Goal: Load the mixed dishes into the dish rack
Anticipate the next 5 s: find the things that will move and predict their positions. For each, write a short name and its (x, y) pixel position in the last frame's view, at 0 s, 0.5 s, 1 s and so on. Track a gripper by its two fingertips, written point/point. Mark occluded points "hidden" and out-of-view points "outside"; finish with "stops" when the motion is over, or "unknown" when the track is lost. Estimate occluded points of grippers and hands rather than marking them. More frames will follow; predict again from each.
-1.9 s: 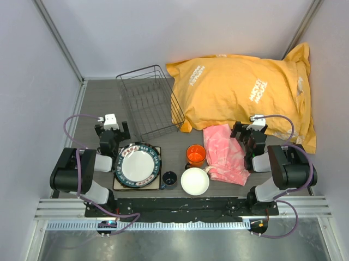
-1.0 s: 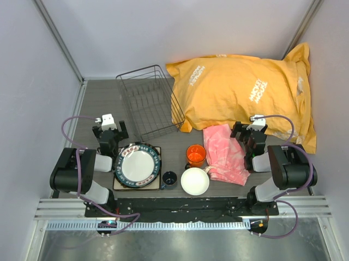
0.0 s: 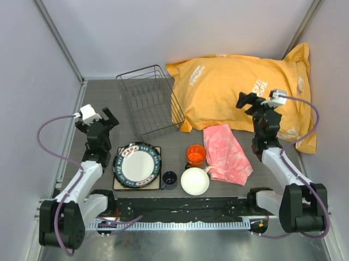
robot's left gripper: (91, 121)/(109, 112) (85, 132)/(101, 119) (87, 142)/(101, 127) (89, 143)/(103, 128) (91, 144)/(106, 129) (93, 148)/(108, 133) (94, 151)/(109, 136) (96, 152)/(110, 137) stops
robot's right gripper: (241, 93)/(259, 98) (210, 102)/(226, 105) (214, 103)/(228, 109) (214, 99)/(227, 108) (181, 115)/(198, 115) (159, 148)/(175, 143) (154, 158)/(163, 155) (152, 158)/(160, 155) (151, 159)/(159, 157) (151, 160)/(159, 159) (152, 159)/(158, 160)

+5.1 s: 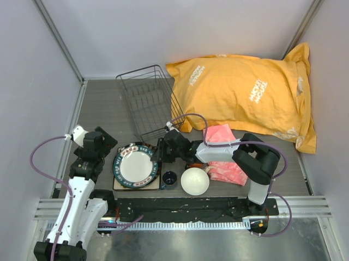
white plate with green lettered rim: (136, 166) (136, 166) (142, 164) (142, 165) (140, 163) (144, 151) (148, 141) (146, 135) (147, 135) stops
robot's left gripper: (97, 153)/(110, 138) (97, 153)/(111, 138) (99, 154)/(112, 140) (100, 155)/(114, 141) (102, 154)/(115, 140) (107, 147)/(120, 135) (120, 139)/(131, 131) (128, 137)/(133, 133) (131, 133)/(132, 132) stops
robot's right gripper: (152, 159)/(158, 160) (157, 159)/(157, 159) (162, 157)/(162, 157) (163, 158)/(163, 158) (159, 155)/(159, 155) (164, 144)/(164, 144) (170, 134)/(170, 134) (167, 129)/(168, 129) (169, 131)/(170, 131) (165, 130)/(170, 133) (165, 134)/(170, 136)

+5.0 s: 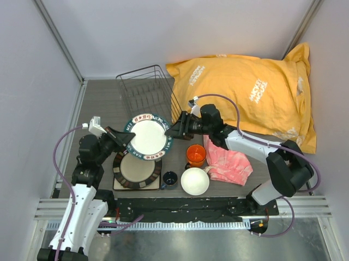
white plate with green lettered rim: (148, 137) (149, 137) (150, 134) (155, 119) (163, 83) (160, 74) hidden hidden hidden (143, 89) (143, 87)
robot's left gripper: (133, 134)/(133, 133) (133, 134)/(134, 133) (132, 135)/(136, 131) (125, 131)/(135, 124) (113, 138)/(126, 129) (111, 141)/(125, 132) (111, 142)/(125, 132) (112, 144)/(126, 134) (112, 145)/(126, 135) stops
robot's right gripper: (165, 134)/(170, 136) (162, 135)/(165, 136) (161, 136)/(162, 136) (169, 119)/(170, 119) (181, 79)/(182, 79) (164, 75)/(165, 74) (157, 78)/(158, 78) (155, 79)/(156, 78) (151, 84)/(152, 84) (150, 87)/(151, 87) (149, 87)/(150, 86)

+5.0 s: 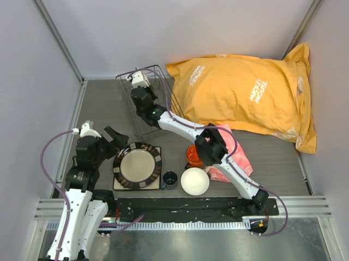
white plate with green lettered rim: (143, 87) (141, 87) (138, 87) (133, 79) (130, 79) (129, 85) (129, 87) (130, 86) (130, 84) (130, 82) (131, 90)
robot's right gripper: (149, 87)/(150, 86) (146, 87)/(147, 87) (143, 88)/(144, 88) (140, 80)/(141, 79) (137, 81)/(138, 80) (136, 86)/(137, 86) (136, 88)/(137, 88) (137, 89)/(138, 88) (137, 90)/(138, 89) (136, 84)/(137, 84) (137, 92)/(138, 91)

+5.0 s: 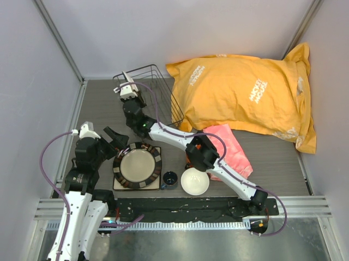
beige plate with dark striped rim: (137, 165) (137, 165) (137, 165) (137, 165) (137, 165) (137, 165) (137, 165) (137, 165) (137, 165) (137, 163) (149, 162)
robot's right gripper: (137, 92)/(138, 92) (136, 94)/(138, 93) (136, 99)/(139, 97) (132, 101)/(146, 95) (140, 88)/(159, 83) (154, 127)/(169, 121) (162, 164)/(174, 160) (156, 163)/(167, 161) (157, 164)/(162, 164) (158, 155)/(159, 155) (167, 151)/(168, 151)

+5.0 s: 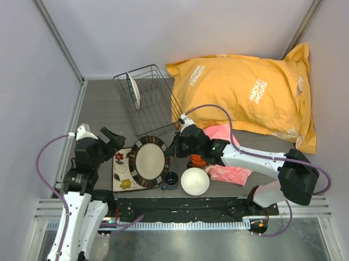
beige plate with dark striped rim: (149, 162) (152, 155) (153, 148) (153, 143) (154, 141) (153, 143) (154, 141) (152, 139) (157, 112) (161, 85) (140, 85)
robot's left gripper: (110, 149)/(124, 137) (113, 145)/(126, 134) (122, 152)/(133, 141) (128, 147)/(135, 137) (135, 136)/(136, 135) (136, 138)/(136, 137) (136, 135)/(136, 135) (132, 136)/(137, 129) (125, 138)/(132, 129) (123, 143)/(132, 134) (122, 144)/(132, 135)
robot's right gripper: (168, 151)/(168, 151) (174, 144)/(174, 144) (174, 135)/(174, 135) (174, 135)/(175, 135) (177, 134)/(177, 134) (171, 134)/(176, 139) (166, 138)/(170, 142) (167, 139)/(167, 140) (169, 110)/(170, 111) (176, 84)/(177, 84) (159, 77)/(160, 77)

